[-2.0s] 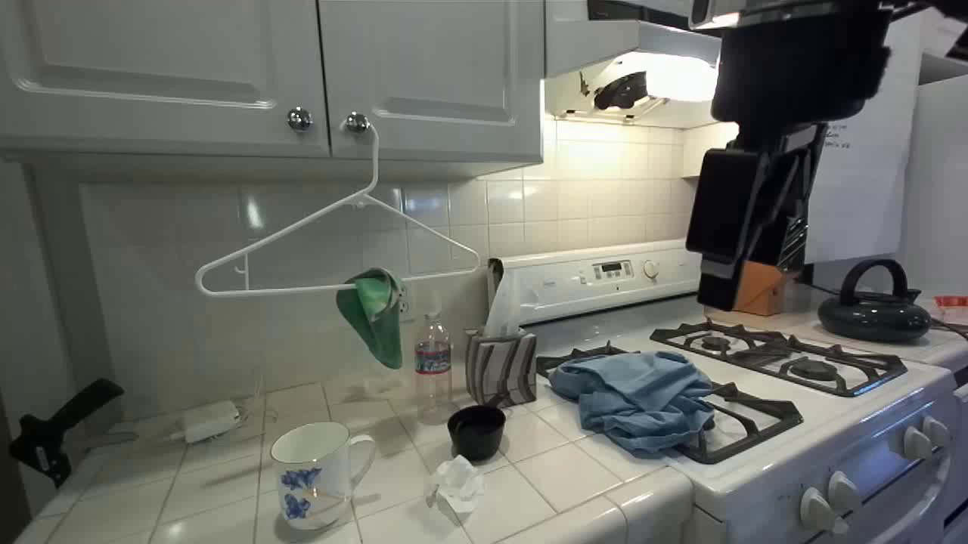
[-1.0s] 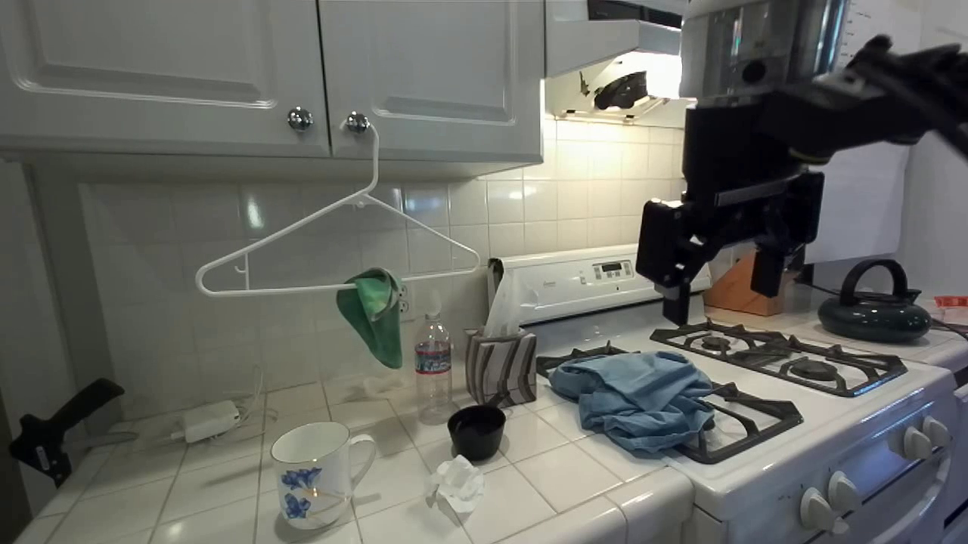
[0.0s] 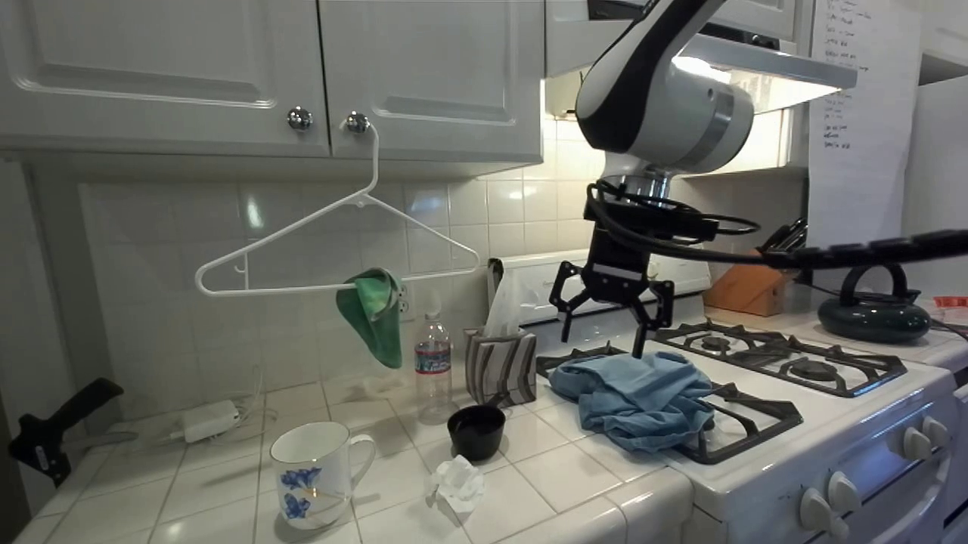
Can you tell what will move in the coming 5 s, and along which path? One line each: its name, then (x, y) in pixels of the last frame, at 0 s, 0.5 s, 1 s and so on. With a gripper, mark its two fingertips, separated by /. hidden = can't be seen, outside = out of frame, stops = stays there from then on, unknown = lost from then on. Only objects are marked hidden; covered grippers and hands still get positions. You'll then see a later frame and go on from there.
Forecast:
striped tissue box: (501, 366) (501, 366) (501, 366) (501, 366) (501, 366) (501, 366) (501, 366) (501, 366) (495, 364) (488, 361) (479, 357)
gripper: (636, 357)/(569, 343) (611, 355)/(547, 339) (615, 358)/(551, 343) (592, 387)/(533, 388) (531, 391)/(490, 398) (519, 388)/(506, 389) (528, 388)/(527, 388) (532, 389)/(532, 389) (517, 379)/(516, 379) (506, 375)/(506, 375) (503, 371)/(503, 371)

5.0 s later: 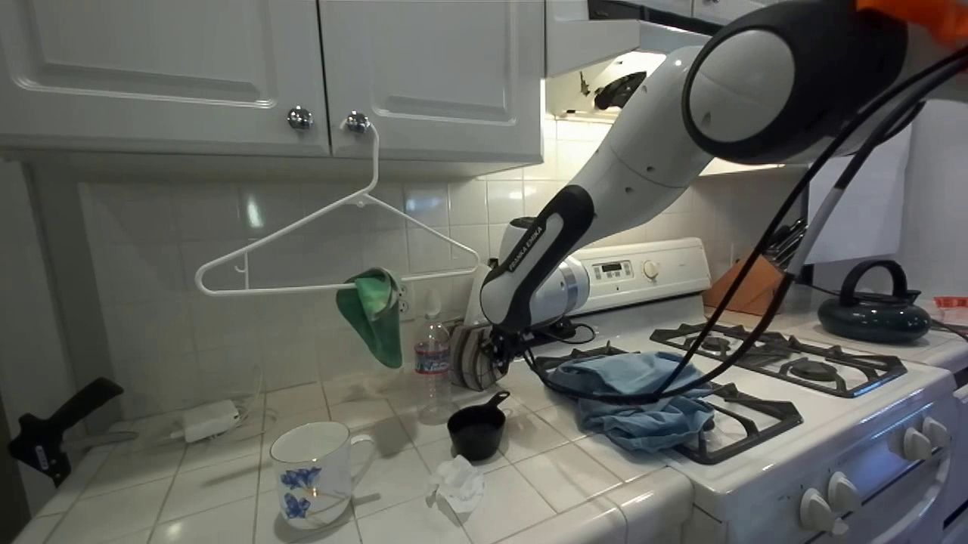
striped tissue box: (479, 357) (461, 352) (450, 349) stops
gripper: (503, 371)/(503, 371) (483, 370)/(483, 370) (466, 364)/(466, 364) (477, 372)/(476, 373) (530, 350)/(529, 350) (588, 379)/(587, 379) (616, 366)/(615, 366) (601, 372)/(600, 372) (611, 352)/(611, 352) (633, 344)/(611, 321) (692, 394)/(642, 349)

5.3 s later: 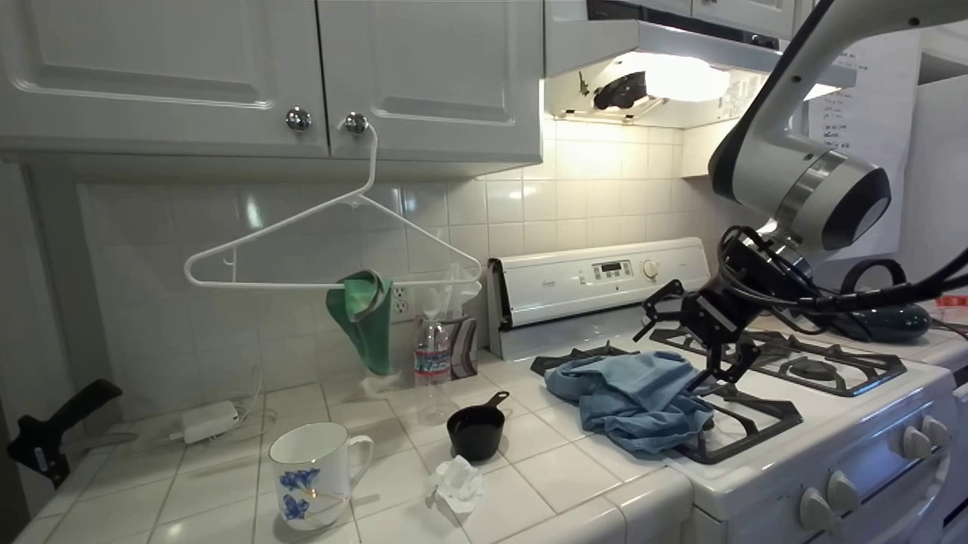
gripper: (689, 391)/(639, 346) (607, 403)/(568, 354) (573, 417)/(538, 371) (560, 421)/(529, 378) (553, 426)/(523, 383) (541, 427)/(514, 382) (525, 431)/(499, 385) (512, 427)/(488, 382) (501, 417)/(484, 385) (496, 415)/(485, 393) (492, 409)/(488, 402)

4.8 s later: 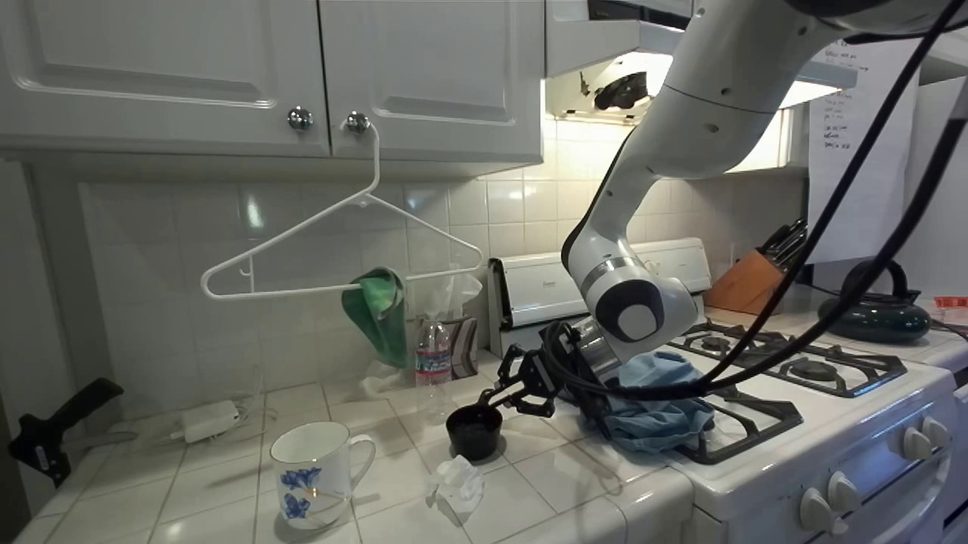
gripper: (492, 409)/(488, 401) (491, 407)/(489, 403) (490, 407)/(490, 406) (489, 406)/(489, 406) (489, 404)/(489, 404) (503, 405)/(503, 404) (525, 418)/(525, 417) (524, 402)/(524, 402) (510, 406)/(496, 389) (515, 418)/(486, 380) (507, 424)/(477, 383)

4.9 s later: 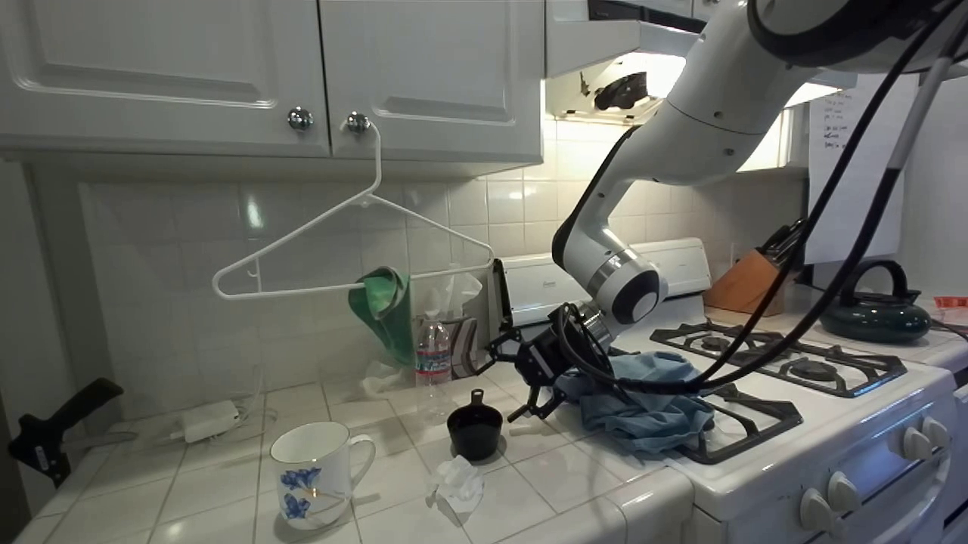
gripper: (510, 422)/(480, 380) (502, 426)/(472, 386) (504, 426)/(473, 385) (497, 426)/(467, 386) (484, 420)/(457, 384) (478, 417)/(460, 392) (486, 415)/(471, 396) (481, 415)/(469, 398) (484, 414)/(474, 401) stops

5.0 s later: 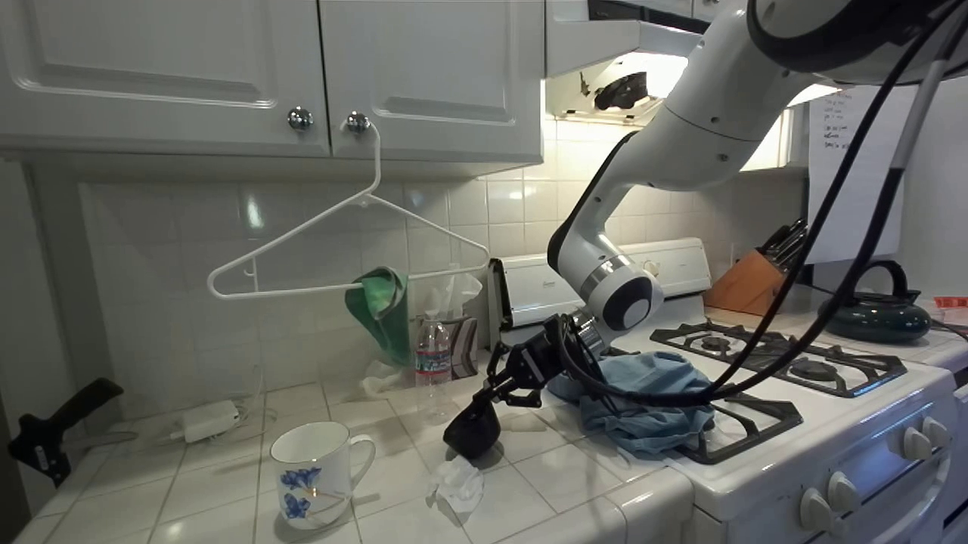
black measuring cup: (472, 426) (462, 412) (460, 398) (458, 385) (458, 382) (458, 384) (423, 388) (371, 393) (333, 393) (323, 394) (325, 396)
gripper: (479, 408)/(478, 406) (471, 392)/(470, 389) (472, 380)/(471, 377) (466, 368)/(465, 365) (466, 364)/(465, 361) (466, 365)/(466, 362) (437, 366)/(437, 363) (376, 370)/(375, 367) (341, 366)/(341, 363) (325, 369)/(324, 366) (324, 368)/(323, 365)

